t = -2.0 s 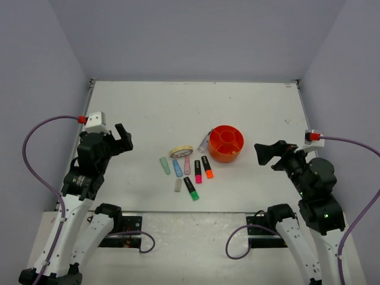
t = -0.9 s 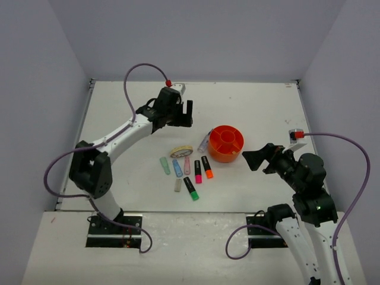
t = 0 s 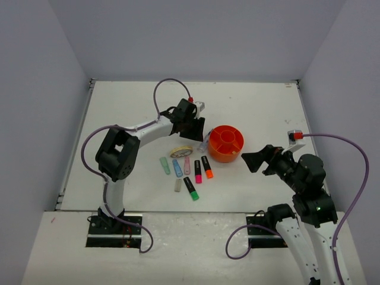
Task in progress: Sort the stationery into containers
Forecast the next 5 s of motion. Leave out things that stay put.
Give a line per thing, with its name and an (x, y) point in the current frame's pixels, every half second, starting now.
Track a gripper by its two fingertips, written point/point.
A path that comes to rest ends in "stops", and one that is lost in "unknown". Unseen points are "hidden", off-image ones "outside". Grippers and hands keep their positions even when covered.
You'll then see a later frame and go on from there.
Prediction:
clear spray bottle with blue cap: (205, 141) (205, 141) (205, 141) hidden (193, 133) (199, 119) (213, 130) (220, 140) (222, 140) (224, 133) (220, 135)
robot's left gripper: (194, 138)/(203, 141) (196, 142)/(204, 144) (197, 143)/(204, 146) (192, 140)/(198, 142) (188, 138)/(193, 140) (191, 127)/(197, 129) (207, 144)/(210, 147) (215, 151)/(216, 155) (205, 142)/(216, 152) (151, 138)/(173, 140) (134, 147)/(157, 149)
robot's right gripper: (243, 154)/(260, 153) (243, 154)/(260, 153) (242, 155)/(259, 154) (242, 155)/(258, 154) (240, 155)/(256, 153) (238, 152)/(253, 151) (225, 132)/(236, 132) (215, 132)/(217, 132) (219, 129)/(221, 129) (223, 121)/(227, 121) (218, 125)/(221, 125)

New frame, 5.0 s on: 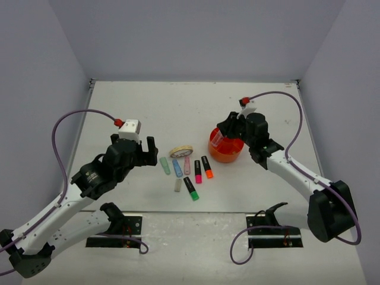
clear spray bottle with blue cap: (220, 135) (218, 137) (215, 143) (214, 144) (214, 144) (214, 143) (214, 143) (214, 143) (214, 143) hidden hidden
beige tape roll: (181, 151) (181, 151) (181, 151) hidden hidden (181, 151) (181, 145) (181, 139) (191, 143) (197, 156) (199, 151)
robot's left gripper: (134, 147)/(157, 149) (134, 148)/(157, 151) (135, 148)/(158, 151) (135, 149)/(158, 150) (154, 154)/(175, 156) (173, 144)/(191, 153) (174, 146)/(183, 151) (174, 138)/(176, 139) (187, 142)/(188, 143) (192, 150)/(193, 152) (193, 146)/(194, 147)
robot's right gripper: (218, 125)/(222, 124) (216, 126)/(219, 126) (213, 128)/(220, 127) (213, 125)/(231, 123) (230, 138)/(249, 136) (226, 156)/(243, 150) (224, 159)/(241, 151) (221, 157)/(238, 150) (199, 148)/(210, 139) (202, 142)/(203, 142) (204, 145)/(205, 144)

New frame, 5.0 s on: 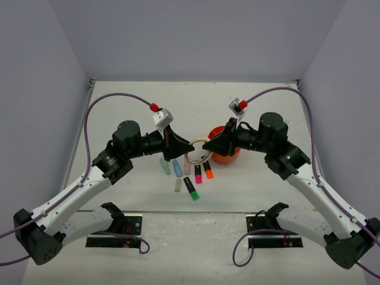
beige tape roll: (199, 151) (217, 134) (243, 118) (240, 130) (238, 138) hidden (237, 140) stops
robot's left gripper: (193, 146)/(194, 147) (163, 127)/(182, 133) (131, 139)/(155, 142) (133, 147)/(155, 150) (134, 146)/(156, 150) (131, 147)/(154, 149) (125, 148)/(148, 148) (125, 148)/(149, 148) (126, 148)/(149, 149) (114, 149)/(137, 146) (109, 150)/(133, 145)
robot's right gripper: (203, 145)/(205, 143) (223, 125)/(226, 124) (253, 110)/(256, 111) (243, 126)/(246, 126) (240, 131)/(245, 131) (236, 131)/(245, 131) (212, 166)/(221, 164) (205, 176)/(213, 174) (186, 183)/(195, 180) (176, 181)/(187, 179) (175, 177)/(187, 174)

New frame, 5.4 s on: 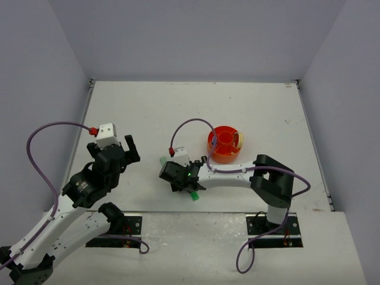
grey-white eraser: hidden hidden hidden hidden hidden (230, 125) (231, 128) (232, 132) (234, 135) hidden hidden
robot's right gripper: (176, 184)/(187, 181) (176, 186)/(183, 184) (178, 185)/(181, 185) (200, 138)/(203, 138) (227, 127)/(230, 127) (230, 127)/(233, 127) (231, 130)/(235, 130) (233, 133)/(236, 132) (233, 137)/(236, 137) (239, 147)/(243, 147) (241, 152)/(244, 152)

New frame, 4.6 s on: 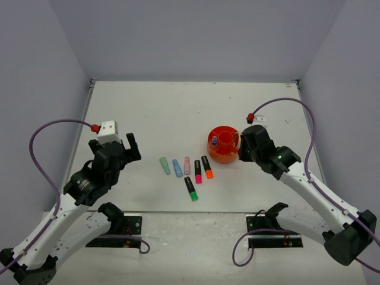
grey-white eraser: hidden hidden hidden hidden (235, 148) (228, 145) (225, 143) (222, 147) (228, 152) (227, 151) (221, 152)
robot's right gripper: (240, 151)/(243, 151) (243, 152)/(246, 153) (251, 155)/(255, 155) (252, 154)/(256, 155) (239, 150)/(242, 151) (228, 146)/(230, 146) (224, 143)/(227, 143) (221, 144)/(223, 145) (229, 151)/(231, 153) (229, 150)/(231, 152) (227, 146)/(231, 153)

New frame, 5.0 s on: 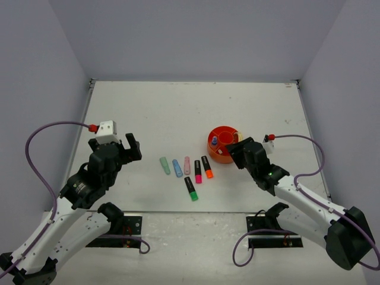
robot's left gripper: (114, 146)/(138, 143) (114, 146)/(138, 143) (115, 146)/(138, 143) (113, 146)/(137, 142) (113, 145)/(136, 142) (114, 145)/(137, 142) (132, 149)/(154, 145) (159, 167)/(177, 165) (157, 166)/(173, 162) (159, 167)/(168, 165) (164, 166)/(166, 166)
robot's right gripper: (227, 146)/(231, 153) (223, 141)/(229, 147) (214, 163)/(227, 162) (215, 173)/(229, 170) (214, 175)/(228, 172) (210, 177)/(220, 174) (196, 179)/(206, 175) (207, 174)/(219, 171) (209, 177)/(222, 174) (209, 177)/(221, 174) (210, 173)/(222, 170)

